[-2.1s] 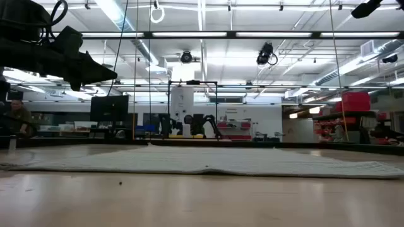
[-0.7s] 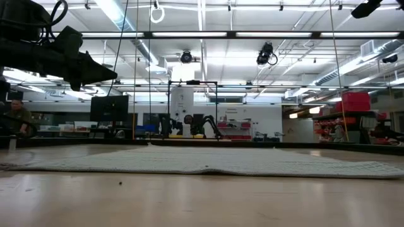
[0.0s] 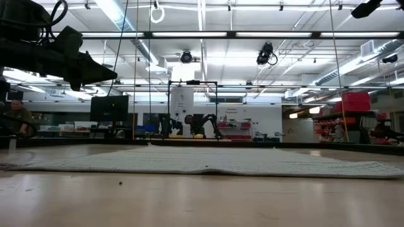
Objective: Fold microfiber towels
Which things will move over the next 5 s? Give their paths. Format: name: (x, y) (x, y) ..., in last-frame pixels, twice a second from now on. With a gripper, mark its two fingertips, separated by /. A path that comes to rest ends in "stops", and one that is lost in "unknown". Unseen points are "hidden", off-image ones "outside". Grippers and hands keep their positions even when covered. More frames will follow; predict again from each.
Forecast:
robot's left gripper: (117, 78)/(117, 77) (117, 78)/(117, 77) (117, 78)/(117, 77) (118, 72)/(118, 72) (118, 67)/(118, 66) (118, 64)/(118, 62) (118, 57)/(118, 55) (118, 58)/(118, 57) (114, 73)/(114, 71) (144, 87)/(145, 81) (164, 107)/(168, 101)
robot's right gripper: outside outside outside (299, 76)/(298, 84) (292, 35)/(287, 58) (291, 23)/(283, 51) (294, 11)/(285, 33) outside/(290, 12) (275, 45)/(273, 52) (244, 67)/(247, 79) (249, 74)/(250, 88)

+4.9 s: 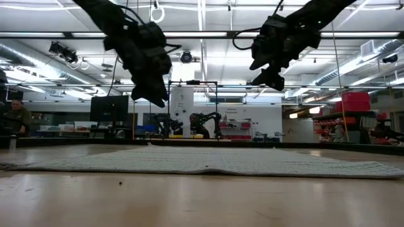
robot's left gripper: (163, 107)/(167, 100) (164, 106)/(168, 98) (157, 132)/(162, 125) (154, 137)/(160, 131) (148, 137)/(155, 132) (148, 147)/(155, 141) (150, 147)/(157, 141) stops
robot's right gripper: (250, 70)/(252, 85) (248, 103)/(252, 117) (241, 103)/(246, 114) (268, 111)/(273, 120) (272, 112)/(276, 121) (272, 112)/(277, 121) (271, 115)/(277, 126) (277, 131)/(283, 140) (277, 142)/(286, 152) (267, 141)/(277, 152) (272, 150)/(274, 152)

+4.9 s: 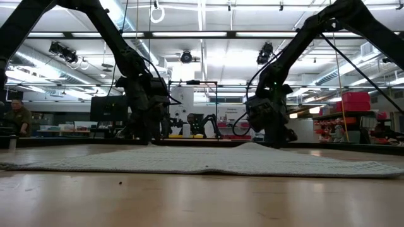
robot's left gripper: (152, 146)/(159, 140) (153, 146)/(160, 140) (153, 146)/(160, 140) (153, 146)/(160, 140) (153, 146)/(160, 140) (154, 146)/(160, 140) (154, 146)/(161, 140) (150, 147)/(157, 140) (150, 151)/(156, 146) (151, 148)/(151, 148) (156, 132)/(157, 132)
robot's right gripper: (270, 147)/(275, 152) (277, 149)/(277, 150) (270, 143)/(277, 153) (268, 144)/(275, 152) (268, 145)/(274, 153) (272, 148)/(276, 154) (278, 151)/(278, 152) (277, 151)/(278, 152) (277, 151)/(278, 152) (277, 151)/(277, 151) (276, 139)/(276, 139)

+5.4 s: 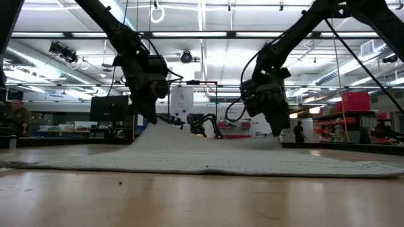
light grey waffle-weave towel: (207, 154) (208, 149) (209, 144) (210, 140) (211, 138) (211, 136) (211, 141) (212, 147) (212, 152) (210, 155) (210, 157)
robot's left gripper: (155, 122)/(155, 122) (152, 111)/(152, 111) (151, 103)/(151, 102) (140, 90)/(140, 89) (129, 88)/(129, 87) (121, 86)/(121, 86) (108, 102)/(108, 102) (112, 106)/(112, 106) (90, 124)/(90, 124) (90, 124)/(90, 124) (75, 136)/(75, 136)
robot's right gripper: (277, 136)/(277, 136) (279, 121)/(279, 121) (283, 104)/(283, 104) (290, 92)/(290, 92) (299, 88)/(299, 88) (313, 80)/(313, 80) (320, 79)/(320, 79) (337, 103)/(337, 103) (344, 113)/(344, 113) (366, 129)/(366, 129) (363, 137)/(363, 137)

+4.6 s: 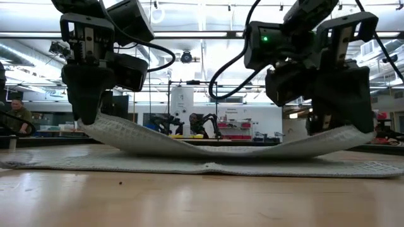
robot's left gripper: (89, 124)/(89, 124) (76, 143)/(76, 143) (86, 142)/(86, 142) (69, 140)/(68, 137) (71, 145)/(67, 129) (92, 151)/(91, 134) (129, 146)/(134, 133) (132, 144)/(137, 131) (130, 141)/(133, 129) (119, 152)/(123, 141) (121, 153)/(125, 142)
robot's right gripper: (371, 133)/(371, 133) (362, 137)/(362, 137) (363, 136)/(363, 137) (368, 132)/(367, 133) (378, 118)/(367, 143) (365, 132)/(356, 151) (317, 135)/(316, 152) (309, 135)/(308, 149) (286, 123)/(287, 136) (299, 132)/(298, 147) (298, 135)/(296, 148)

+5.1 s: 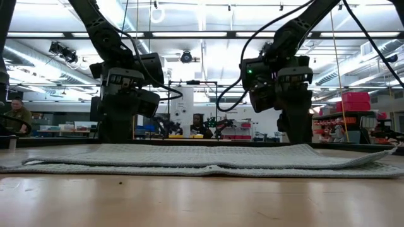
robot's left gripper: (121, 153)/(125, 142) (136, 133)/(140, 122) (125, 102)/(125, 86) (99, 119)/(94, 108) (66, 152)/(51, 143) (68, 157)/(52, 149) (65, 169)/(48, 163) (63, 171)/(46, 166) (68, 172)/(52, 168) (69, 172)/(53, 168) (55, 173)/(31, 166)
robot's right gripper: (297, 135)/(296, 148) (299, 138)/(299, 150) (311, 114)/(306, 128) (349, 114)/(335, 127) (363, 117)/(346, 129) (390, 132)/(366, 144) (402, 145)/(374, 154) (396, 147)/(370, 154) outside/(386, 169) outside outside

